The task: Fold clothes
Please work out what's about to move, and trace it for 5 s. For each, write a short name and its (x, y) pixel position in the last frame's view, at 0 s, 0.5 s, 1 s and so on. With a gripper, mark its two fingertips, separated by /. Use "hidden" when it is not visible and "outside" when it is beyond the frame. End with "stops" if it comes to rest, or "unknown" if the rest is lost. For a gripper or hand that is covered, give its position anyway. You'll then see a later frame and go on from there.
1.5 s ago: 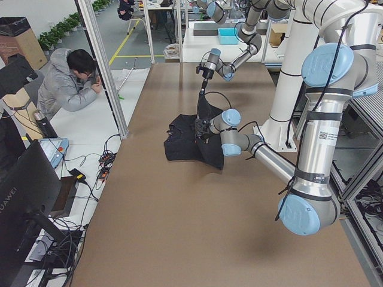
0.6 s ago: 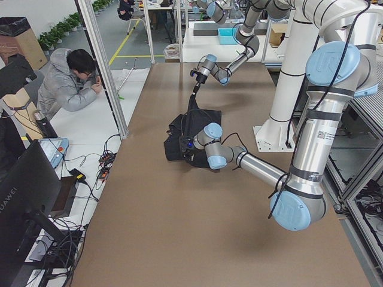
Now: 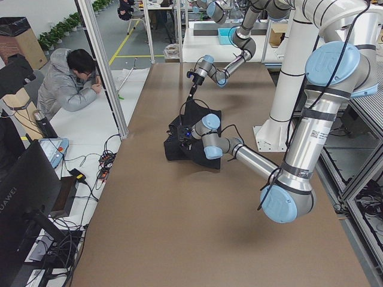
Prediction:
left gripper: (187, 149)/(190, 149) (186, 150)/(189, 150) (185, 150)/(188, 151) (183, 152)/(185, 153) (180, 155)/(183, 155) (178, 154)/(182, 155) (176, 153)/(182, 154) (174, 152)/(182, 154) (175, 151)/(183, 152) stops
right gripper: (189, 96)/(191, 97) (188, 97)/(190, 97) (187, 97)/(188, 97) (185, 96)/(187, 97) (184, 97)/(186, 97) (183, 98)/(185, 99) (182, 99)/(184, 100) (181, 100)/(183, 101) (183, 99)/(185, 101) (187, 99)/(189, 101) (197, 101)/(199, 102)

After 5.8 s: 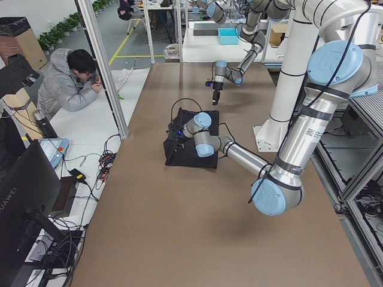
black garment: (193, 139) (193, 139) (193, 139) (193, 139) (194, 139) (196, 139) (205, 139) (209, 139) stops
left gripper: (175, 148)/(183, 149) (175, 148)/(183, 149) (175, 148)/(183, 150) (175, 149)/(183, 150) (175, 149)/(183, 150) (175, 149)/(183, 150) (175, 150)/(183, 151) (176, 150)/(184, 150) (179, 149)/(187, 149) (187, 154)/(195, 154) (197, 162)/(204, 162)
right gripper: (214, 104)/(215, 105) (214, 108)/(215, 109) (214, 109)/(216, 110) (215, 111)/(217, 112) (218, 111)/(220, 112) (223, 110)/(225, 111) (238, 112)/(240, 112) (241, 112)/(243, 113) (236, 111)/(238, 113) (230, 110)/(232, 111) (224, 108)/(226, 109)

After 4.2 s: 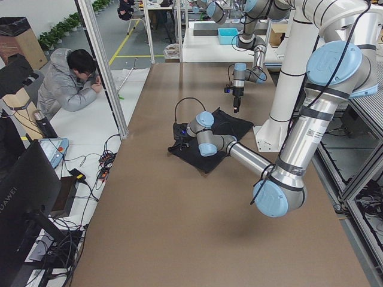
black garment: (210, 140) (210, 140) (210, 140) (210, 140) (210, 140) (210, 140) (210, 140) (207, 139) (204, 138) (200, 137) (194, 135)
left gripper: (180, 148)/(188, 148) (190, 156)/(198, 156) (200, 164)/(208, 164) (205, 170)/(212, 171) (208, 175)/(214, 176) (209, 175)/(214, 176) (209, 174)/(212, 174) (197, 167)/(200, 167) (186, 160)/(188, 160) (174, 151)/(176, 152) (163, 140)/(166, 140)
right gripper: (235, 111)/(236, 113) (228, 109)/(230, 111) (222, 107)/(224, 108) (219, 107)/(221, 108) stops

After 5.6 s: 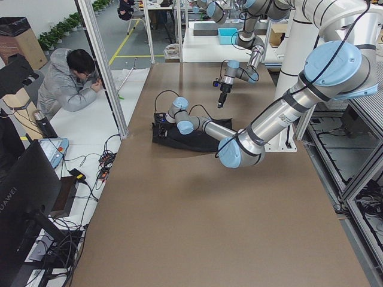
left gripper: (160, 137)/(165, 138) (158, 135)/(164, 135) (157, 134)/(164, 132) (157, 133)/(164, 130) stops
right gripper: (218, 107)/(220, 108) (218, 107)/(220, 108) (217, 108)/(219, 109) (215, 110)/(217, 111) (213, 112)/(216, 113) (218, 113)/(221, 116) (223, 115)/(228, 119) (226, 116)/(231, 120) (228, 117)/(231, 119) (229, 118)/(231, 119) (229, 115)/(231, 115)

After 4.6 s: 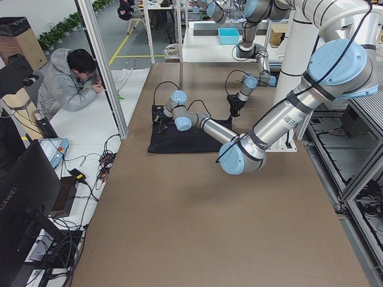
black garment: (191, 136) (192, 136) (196, 133) (199, 132) (198, 132) (197, 132) (198, 131) stops
right gripper: (230, 118)/(232, 118) (229, 113)/(231, 114) (233, 111)/(235, 112) (235, 109)/(237, 109) (228, 109)/(230, 110) (225, 109)/(226, 110) (226, 109)/(228, 110) (230, 108)/(232, 109) (230, 107)/(233, 108) (225, 108)/(228, 109) (221, 108)/(223, 110)

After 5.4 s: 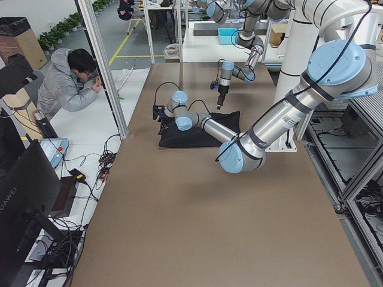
right gripper: (217, 108)/(219, 110) (204, 109)/(206, 112) (190, 111)/(193, 113) (178, 112)/(181, 115) (174, 113)/(176, 116) (170, 114)/(172, 115) (167, 111)/(169, 112) (165, 108)/(167, 109) (167, 108)/(170, 110) (170, 108)/(172, 110) (172, 108)/(175, 111)

